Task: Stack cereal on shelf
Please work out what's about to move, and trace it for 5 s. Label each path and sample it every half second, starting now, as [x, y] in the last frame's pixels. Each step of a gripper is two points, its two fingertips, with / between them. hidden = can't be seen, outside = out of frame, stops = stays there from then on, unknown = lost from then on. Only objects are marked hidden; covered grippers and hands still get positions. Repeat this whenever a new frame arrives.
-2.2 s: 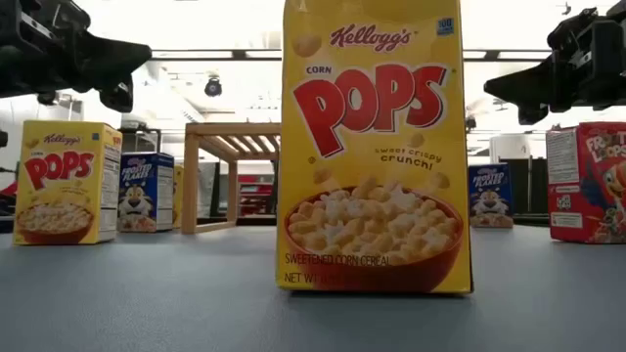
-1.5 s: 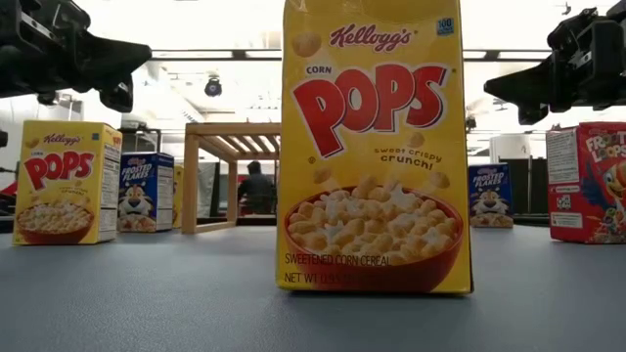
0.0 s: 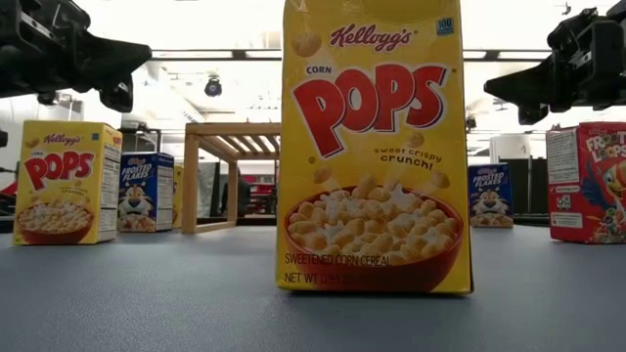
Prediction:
robot's left gripper: [150, 55]/[150, 55] [150, 55]/[150, 55] [150, 55]/[150, 55] [150, 55]/[150, 55] [150, 55]/[150, 55] [150, 55]/[150, 55] [154, 56]/[154, 56] outside [154, 32]/[154, 32] [104, 84]/[103, 83] [98, 119]/[77, 104]

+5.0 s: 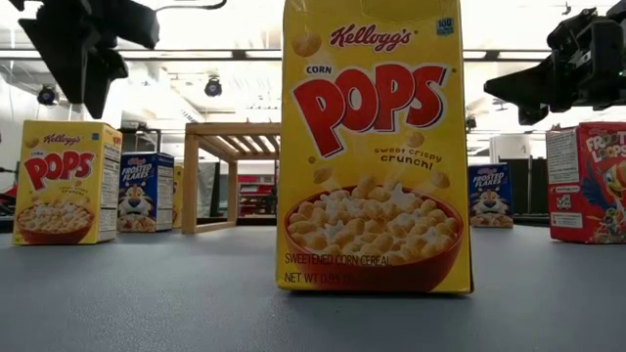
yellow Corn Pops cereal box: [67, 183] [67, 183] [67, 183] [70, 182] [130, 102] [213, 13] [256, 32] [258, 89] [253, 105] [251, 104] [249, 88]
robot's left gripper: [98, 119]/[77, 104] [88, 140]/[57, 128] [88, 149]/[58, 142] [92, 144]/[75, 138] [127, 86]/[113, 78] outside [245, 30]/[244, 27] [253, 75]/[253, 72] [249, 93]/[249, 90] [246, 84]/[245, 81] [243, 67]/[243, 62]
robot's right gripper: [479, 107]/[478, 107] [479, 107]/[478, 107] [479, 106]/[478, 107] [479, 106]/[478, 107] [479, 106]/[478, 106] [479, 104]/[478, 105] [478, 87]/[477, 88] stops

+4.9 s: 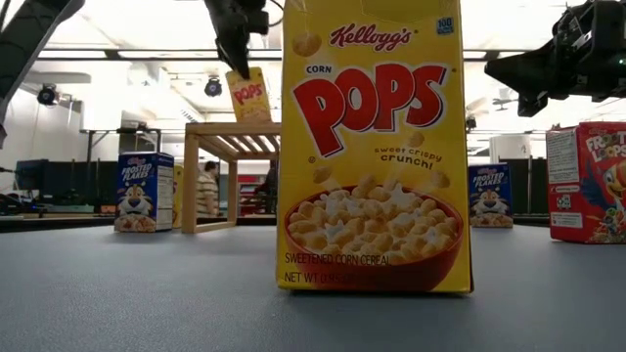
yellow Corn Pops cereal box: [250, 99] [234, 83] [237, 97] [247, 106] [252, 109] [256, 111] stops
robot's left gripper: [245, 78]/[244, 74] [217, 63]/[215, 57] [237, 84]/[234, 81] [253, 93]/[252, 90] [251, 96]/[250, 92] [233, 47]/[232, 40] [230, 23]/[229, 16] [227, 67]/[230, 66] [229, 92]/[228, 84] [235, 115]/[235, 106] [236, 115]/[235, 102]

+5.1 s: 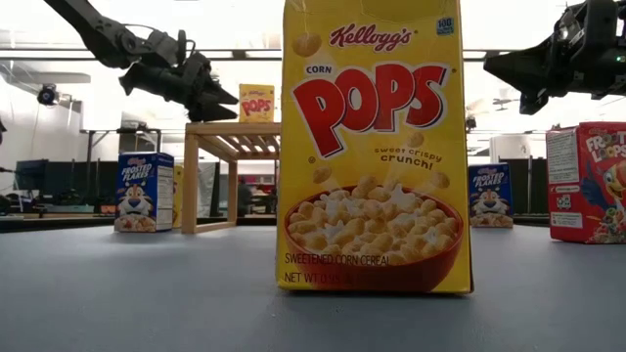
robot's left gripper: [237, 115]/[237, 101] [245, 121]/[246, 108] [248, 122]/[249, 114] [249, 117]/[249, 112] [250, 111]/[250, 106] [250, 110]/[250, 108] [250, 119]/[250, 117] [249, 124]/[250, 119] [248, 116]/[248, 110] [226, 85]/[229, 81] [198, 6]/outside

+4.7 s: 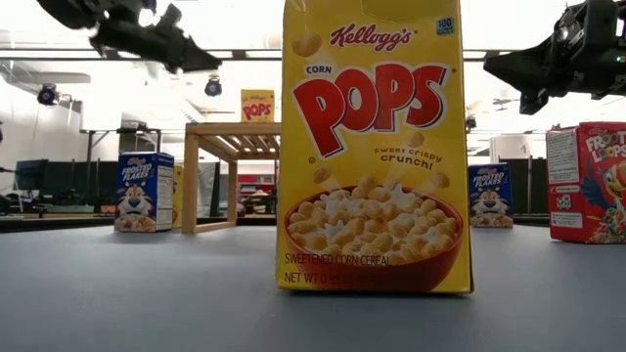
robot's left gripper: [216, 63]/[219, 60] outside outside outside [204, 12]/outside outside outside outside outside outside outside
robot's right gripper: [476, 83]/[475, 84] [476, 83]/[475, 84] [476, 81]/[476, 81] [475, 82]/[475, 83] [475, 82]/[475, 83] [476, 31]/[476, 32] [454, 36]/[453, 37] [500, 59]/[494, 70] [546, 69]/[524, 96] [596, 95]/[557, 118] [601, 133]/[560, 147]

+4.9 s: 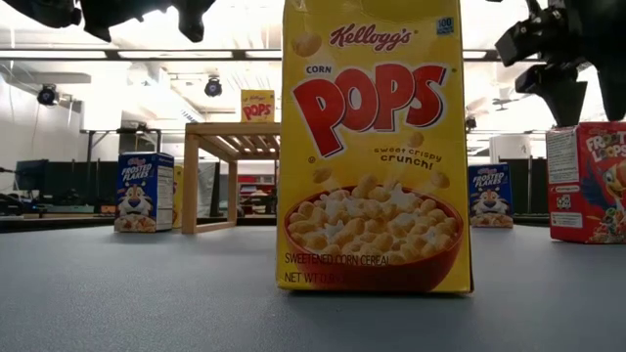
red Froot Loops cereal box: [596, 183] [595, 183] [593, 183] [594, 183] [593, 169] [541, 95] hidden hidden hidden hidden hidden
robot's right gripper: [608, 129]/[565, 143] [600, 141]/[559, 153] [577, 141]/[548, 151] [586, 154]/[557, 163] [585, 153]/[561, 161] [546, 76]/[532, 87] outside [383, 31]/[385, 32] [368, 81]/[369, 81] [372, 98]/[372, 99] [385, 94]/[385, 94]

